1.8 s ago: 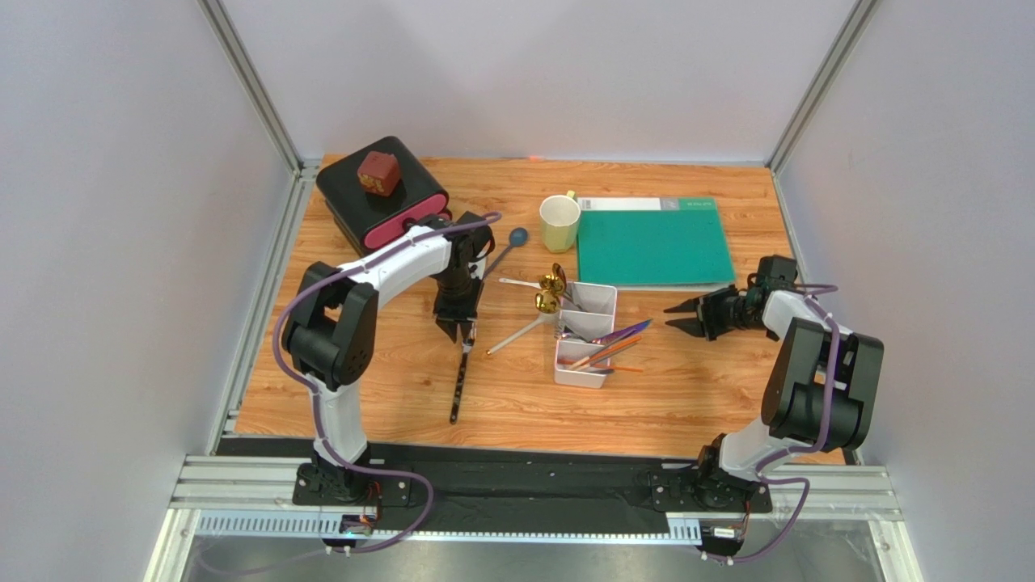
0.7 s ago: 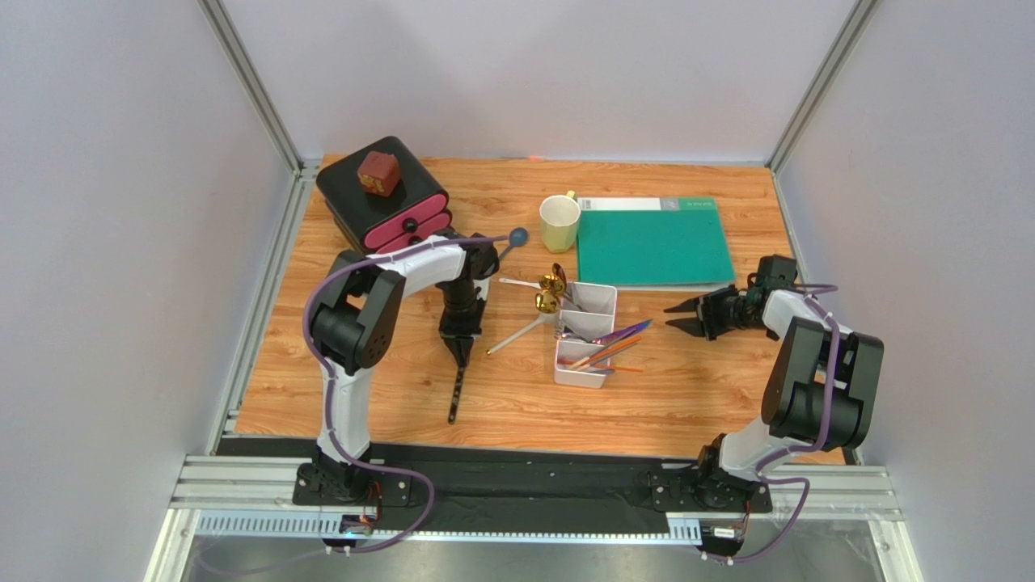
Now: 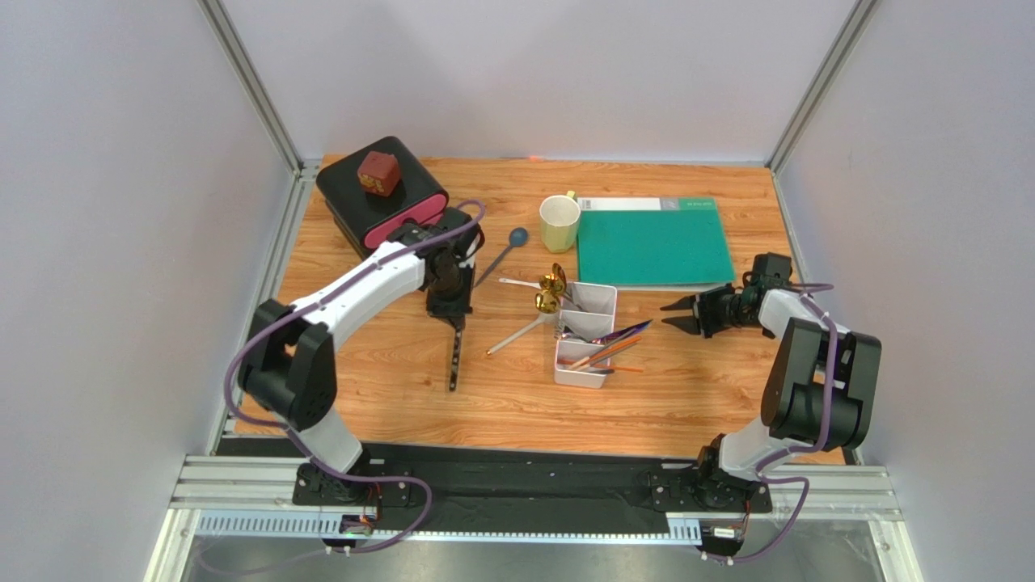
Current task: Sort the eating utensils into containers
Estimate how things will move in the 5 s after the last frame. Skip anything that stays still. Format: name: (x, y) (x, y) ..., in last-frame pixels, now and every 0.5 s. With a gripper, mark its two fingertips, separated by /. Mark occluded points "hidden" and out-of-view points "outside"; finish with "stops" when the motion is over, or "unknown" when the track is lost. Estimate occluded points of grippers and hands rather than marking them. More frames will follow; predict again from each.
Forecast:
fork with black handle: (458, 336) (506, 266) (551, 257) (574, 269) (577, 282) (576, 299) (576, 307) stops
robot's left gripper: (462, 326)/(462, 326) (510, 240)/(510, 240) (555, 252)/(555, 252) (567, 254)/(567, 254) (577, 276)/(577, 276) (581, 287)/(581, 287) (578, 298)/(578, 298) (558, 319)/(565, 320) (499, 262)/(520, 264) (482, 246)/(505, 252) (483, 247)/(505, 253)
robot's right gripper: (663, 308)/(664, 318) (658, 302)/(659, 311) (657, 315)/(658, 324) (656, 321)/(658, 330) (648, 316)/(651, 325) (648, 323)/(650, 332) (646, 335)/(648, 343) (645, 338)/(647, 346) (646, 336)/(648, 344) (653, 331)/(654, 339) (657, 319)/(658, 327)

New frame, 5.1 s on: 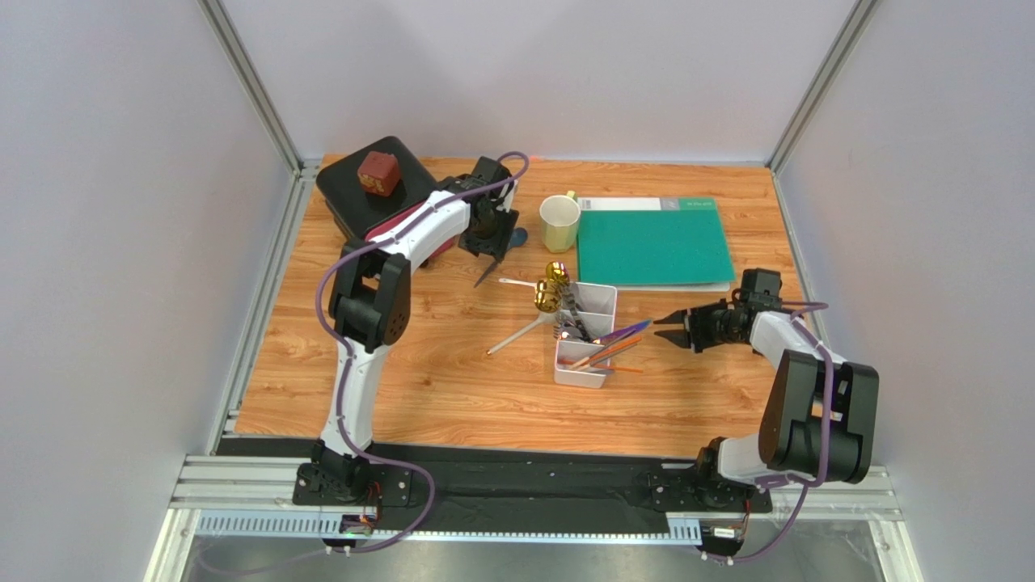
dark blue spoon: (501, 255) (501, 255) (501, 255) (494, 281) (493, 253) (527, 232) (579, 236) (588, 255) (584, 267) stops
robot's left gripper: (481, 255)/(502, 261) (490, 258)/(510, 263) (502, 250)/(514, 253) (498, 275)/(498, 275) (496, 244)/(496, 244) (512, 220)/(512, 220) (587, 224)/(587, 224) (591, 246)/(591, 246) (587, 259)/(587, 259) stops

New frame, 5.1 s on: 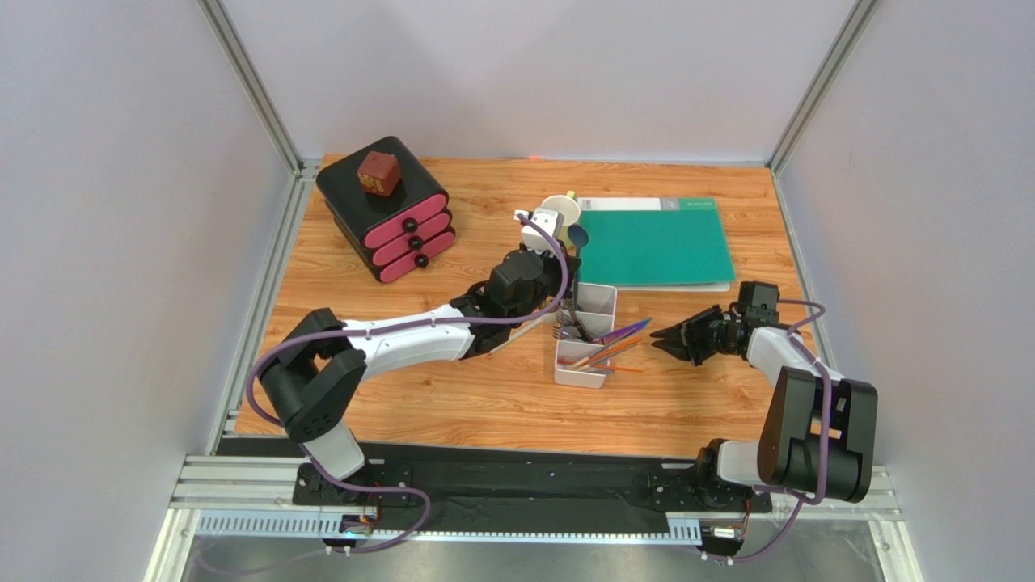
dark blue spoon: (576, 270) (573, 269) (580, 266) (589, 262) (586, 262) (591, 259) (604, 265) (598, 278) (590, 293) (585, 299) (582, 298)
robot's left gripper: (579, 260)/(579, 260) (573, 257)/(573, 257) (581, 254)/(581, 254) (593, 247)/(593, 247) (578, 250)/(578, 250) (593, 243)/(593, 243) (607, 252)/(607, 252) (600, 266)/(600, 266) (581, 275)/(582, 275) (560, 275)/(569, 276) (555, 238)/(571, 242)

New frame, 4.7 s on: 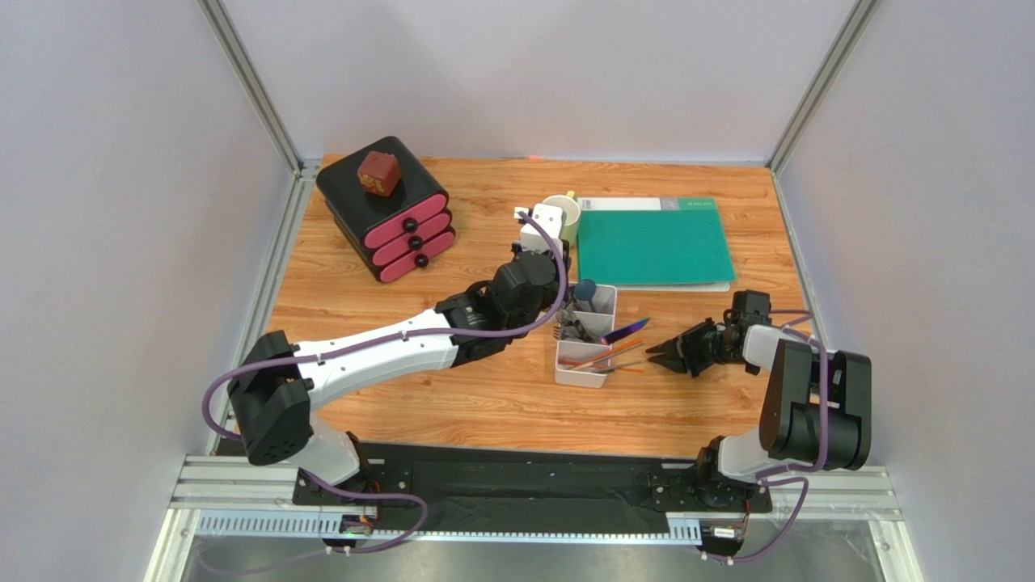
small white spoon: hidden (529, 285) (529, 285) (529, 285) (529, 285) (529, 285) (529, 285) (527, 288) (518, 296) (506, 312) (506, 312)
robot's left gripper: (559, 256)/(570, 258) (495, 224)/(516, 227) (490, 271)/(506, 282) (496, 267)/(509, 280) (518, 262)/(529, 276) (522, 275)/(532, 288) (522, 282)/(532, 294) (522, 287)/(524, 289) (514, 302)/(514, 302) (492, 316)/(492, 316) (506, 302)/(512, 305)
robot's right gripper: (648, 350)/(650, 356) (653, 335)/(655, 344) (656, 337)/(658, 347) (660, 339)/(662, 349) (661, 330)/(664, 340) (662, 327)/(664, 336) (662, 323)/(665, 332) (662, 319)/(664, 329) stops

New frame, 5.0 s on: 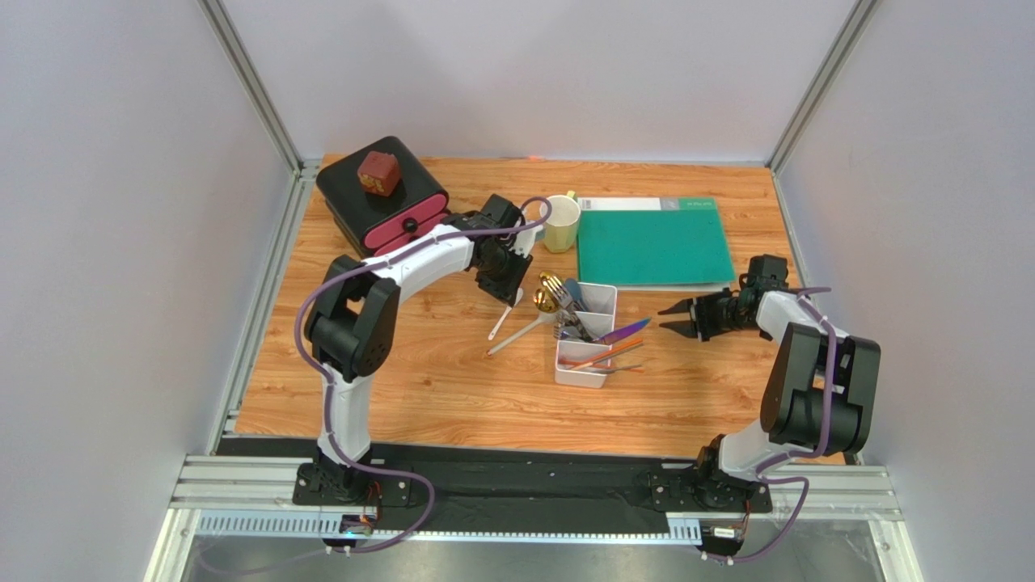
small white spoon: (506, 312) (506, 312) (512, 320) (506, 328) (493, 292) (555, 247) (604, 248) (606, 262) (604, 276) (600, 296) (595, 309)
robot's left gripper: (508, 301)/(514, 305) (505, 307)/(511, 311) (514, 321)/(514, 321) (506, 331)/(506, 331) (489, 297)/(489, 297) (544, 229)/(544, 229) (610, 255)/(610, 255) (607, 264)/(607, 264) (600, 276)/(600, 276) (599, 298)/(600, 298) (581, 268)/(591, 274)
robot's right gripper: (661, 313)/(662, 322) (659, 317)/(661, 327) (660, 314)/(661, 323) (660, 312)/(661, 321) (657, 313)/(659, 322) (655, 312)/(656, 321) (651, 319)/(652, 328) (643, 339)/(645, 348) stops

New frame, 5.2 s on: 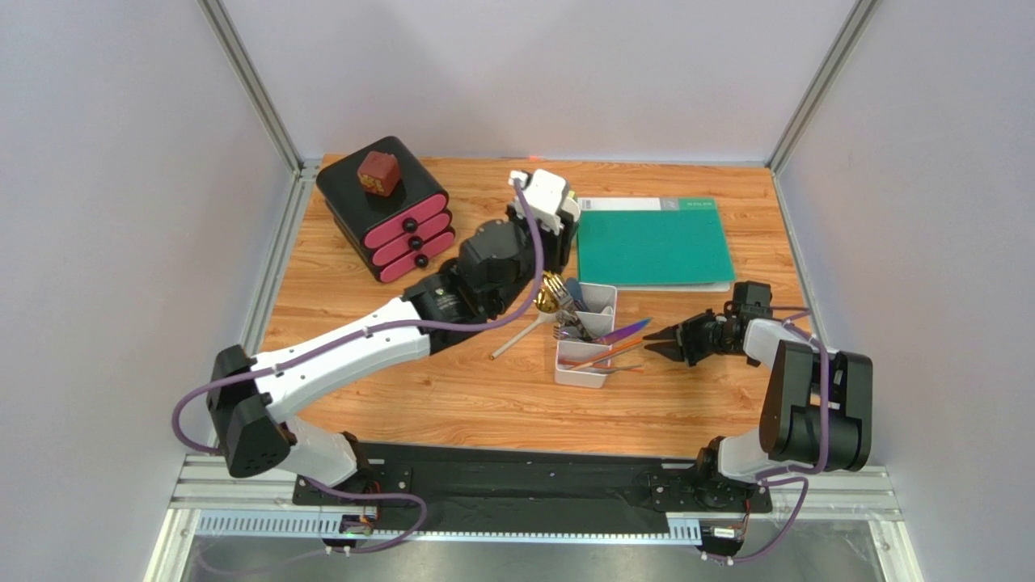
robot's left gripper: (558, 214)/(576, 222) (451, 245)/(470, 249) (492, 326)/(509, 333) (519, 315)/(533, 323) (513, 328)/(527, 336) (507, 338)/(513, 341) (484, 359)/(491, 361) (472, 359)/(483, 363) (478, 357)/(491, 363) (491, 350)/(503, 355) (494, 360)/(494, 360)

